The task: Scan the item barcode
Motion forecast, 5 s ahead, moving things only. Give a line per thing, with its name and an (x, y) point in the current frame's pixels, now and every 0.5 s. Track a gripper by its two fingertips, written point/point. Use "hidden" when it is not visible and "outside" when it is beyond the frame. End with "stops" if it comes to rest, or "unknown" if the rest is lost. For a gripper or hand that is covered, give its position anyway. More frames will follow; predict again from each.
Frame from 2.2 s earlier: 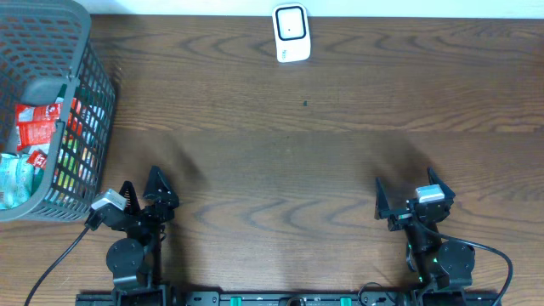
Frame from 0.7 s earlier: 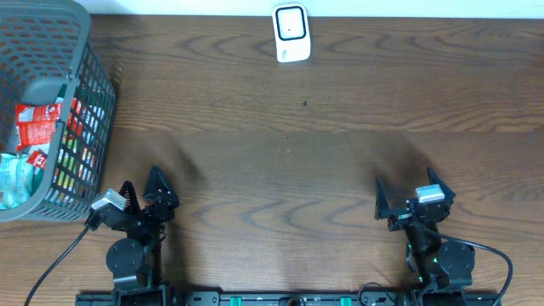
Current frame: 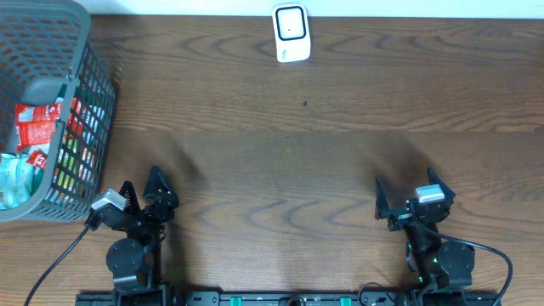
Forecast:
robot's left gripper: (129, 183)/(155, 168) (129, 183)/(155, 168) (129, 183)/(156, 168) (129, 183)/(155, 168) (129, 183)/(155, 168) (136, 182)/(163, 170) (128, 189)/(160, 177) (115, 155)/(155, 140) (75, 99)/(118, 79) outside/(24, 72) outside/(2, 109)

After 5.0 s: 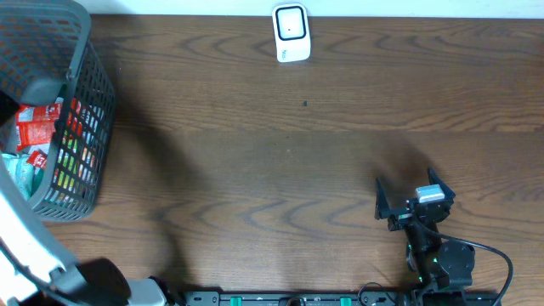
green carton: (70, 167) (70, 167) (70, 167) (70, 167) (70, 167) (70, 167) (68, 170) (67, 171) (105, 146) (152, 116) (199, 85)
robot's left gripper: outside/(2, 109) (23, 158)/(55, 139) (43, 166)/(72, 149) (58, 170)/(85, 154) (53, 169)/(79, 155) (52, 167)/(77, 154) (59, 178)/(81, 165) (63, 176)/(74, 169) (28, 139)/(41, 131) outside/(11, 50) (201, 80)/(217, 79)

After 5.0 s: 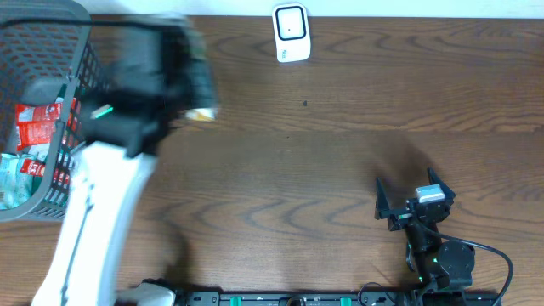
grey plastic basket: (48, 110) (48, 110) (48, 110) (48, 110) (48, 110) (48, 110) (48, 110) (52, 110) (58, 110) stops
green carton: (199, 85) (255, 116) (312, 147) (334, 159) stops
red snack bag: (48, 125) (48, 125) (48, 125) (48, 125) (48, 125) (48, 125) (48, 125) (54, 125) (63, 125) stops
robot's left gripper: (201, 80)/(217, 79) (311, 129)/(323, 132) (327, 150)/(339, 153) (321, 150)/(352, 160) (316, 131)/(349, 143) (99, 41)/(146, 26) outside/(27, 89) (37, 143)/(80, 123) (51, 145)/(92, 127) (58, 143)/(97, 128) (73, 155)/(108, 142)

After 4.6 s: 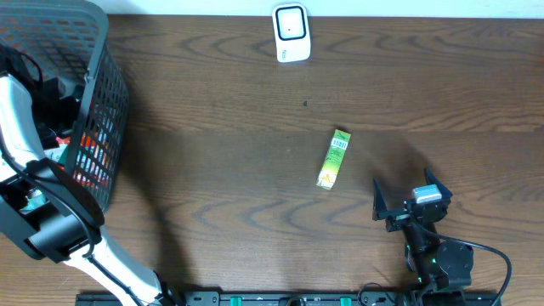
small orange packet: hidden hidden hidden hidden (70, 136) (41, 132) (100, 125) (227, 135) (281, 150) (285, 155) (284, 156)
robot's left gripper: (62, 144)/(98, 130) (77, 157)/(111, 143) (88, 157)/(110, 147) (95, 155)/(106, 149) (88, 139)/(92, 137) (23, 89)/(28, 87) (73, 93)/(79, 91) (233, 113)/(237, 113) (287, 133)/(292, 134) (286, 137)/(293, 139) (274, 134)/(303, 141)

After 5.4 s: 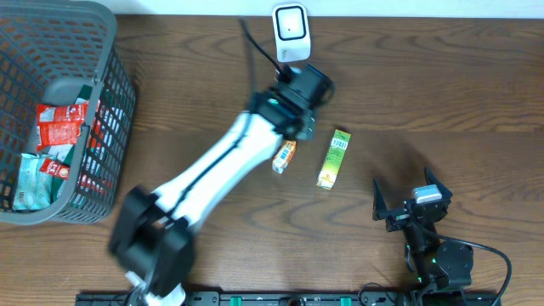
red snack bag: (68, 125) (68, 125) (68, 125) (68, 125) (68, 125) (69, 125) (71, 125) (73, 128) (73, 128) (97, 119) (121, 110)
robot's left gripper: (263, 110)/(298, 118) (140, 64)/(185, 56) (37, 75)/(85, 49) (21, 99)/(63, 73) (25, 125)/(60, 101) (42, 145)/(65, 116) (55, 149)/(68, 116) (65, 147)/(74, 119) (69, 133)/(72, 126) (50, 114)/(51, 112) (33, 96)/(34, 95)

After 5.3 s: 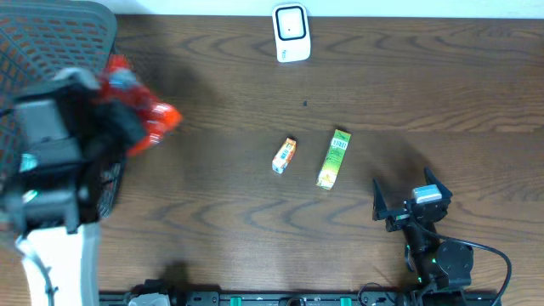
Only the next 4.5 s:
red snack bag: (136, 105) (176, 142) (215, 178) (235, 191) (241, 190) (247, 189) (252, 187) (253, 187) (253, 187) (263, 186)
robot's left gripper: (136, 114)/(137, 113) (222, 149)/(224, 149) (231, 160)/(235, 160) (217, 177)/(221, 176) (221, 186)/(226, 185) (240, 177)/(245, 177) (247, 170)/(252, 169) (237, 161)/(243, 161) (218, 178)/(223, 178) (233, 178)/(238, 178)

